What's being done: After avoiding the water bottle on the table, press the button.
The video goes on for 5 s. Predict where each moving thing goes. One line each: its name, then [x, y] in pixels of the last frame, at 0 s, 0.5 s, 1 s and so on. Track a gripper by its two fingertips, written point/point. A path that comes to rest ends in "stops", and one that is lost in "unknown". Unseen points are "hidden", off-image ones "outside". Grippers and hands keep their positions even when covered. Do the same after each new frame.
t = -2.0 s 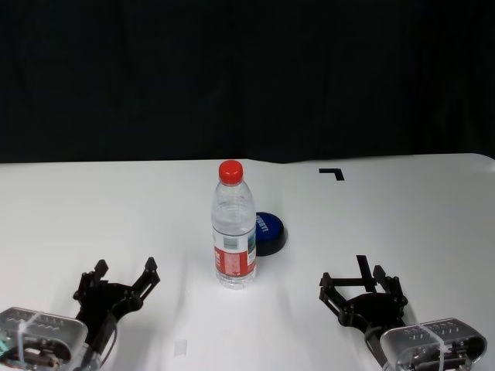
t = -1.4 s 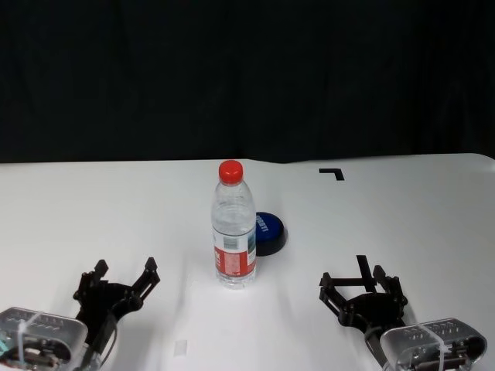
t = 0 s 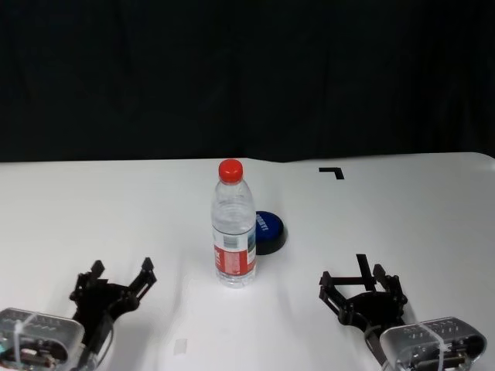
left gripper: [98, 263]/[148, 260] [90, 252]/[141, 251] [86, 247]/[137, 247] [86, 240]/[137, 242] [92, 233]/[143, 238] [98, 225]/[148, 233] [105, 218]/[154, 228] [115, 212]/[163, 224] [127, 208]/[174, 221] [141, 208]/[187, 222] [152, 213]/[197, 228]

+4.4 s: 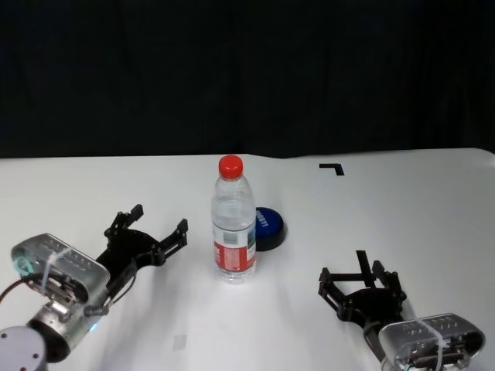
left gripper: [139, 207]/[185, 221] [150, 212]/[195, 227] [161, 217]/[205, 232] [172, 222]/[216, 238] [170, 223]/[214, 239] [168, 224]/[213, 240] [156, 224]/[202, 238] [128, 221]/[176, 233] [100, 218]/[150, 228] [84, 220]/[136, 229] [80, 229]/[133, 237]

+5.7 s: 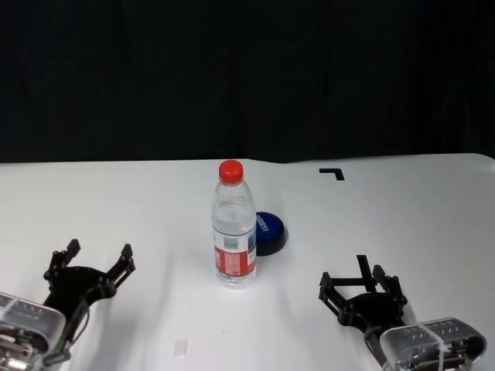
left gripper: [75, 241]/[128, 247] [76, 241]/[128, 247] [82, 226]/[134, 234] [89, 212]/[139, 222] [95, 197]/[145, 210] [111, 188]/[158, 202] [129, 181]/[174, 198] [142, 178]/[185, 197] [150, 178]/[192, 196] [156, 180]/[197, 199] [158, 180]/[199, 199]

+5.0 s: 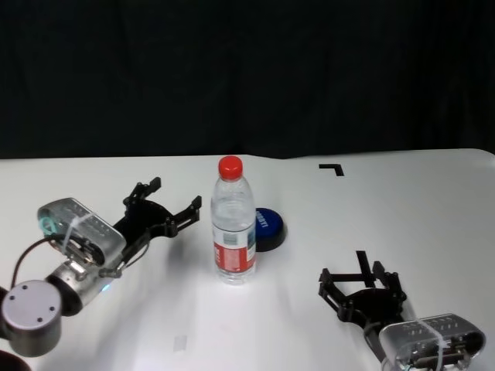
left gripper: [158, 180]/[199, 199] [149, 179]/[191, 197] [126, 184]/[171, 200] [103, 190]/[151, 204] [90, 197]/[140, 208] [84, 204]/[136, 215] [78, 211]/[131, 221] [74, 219]/[127, 228] [70, 226]/[123, 235] [67, 234]/[120, 242] [66, 236]/[120, 244]

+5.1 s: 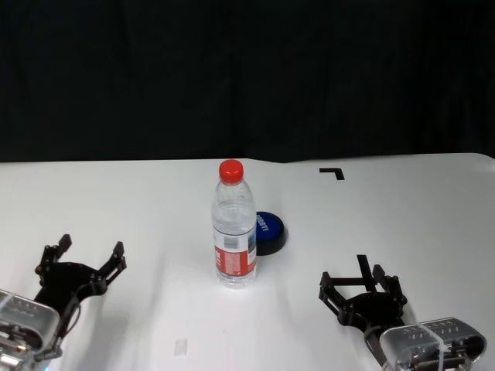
right gripper: [326, 274]/[377, 267] [325, 272]/[377, 265] [325, 270]/[377, 263] [326, 266]/[378, 259] [328, 256]/[380, 249] [330, 245]/[381, 238] [329, 239]/[380, 231] [327, 237]/[376, 228] [322, 235]/[371, 225] [316, 232]/[364, 222] [309, 227]/[357, 216]

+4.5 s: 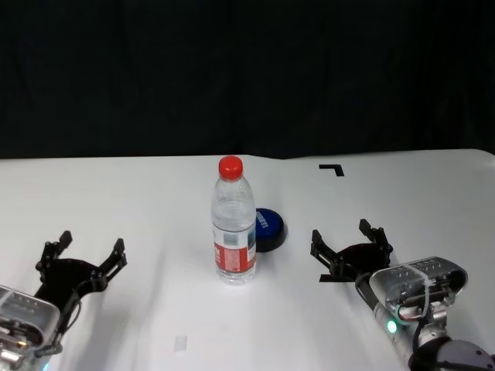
right gripper: [316, 232]/[364, 222] [309, 227]/[357, 216] [303, 222]/[350, 211] [299, 220]/[345, 208] [297, 216]/[344, 204] [298, 213]/[344, 202] [297, 212]/[343, 201] [292, 208]/[337, 195] [286, 204]/[331, 191] [280, 204]/[324, 190] [277, 205]/[320, 190]

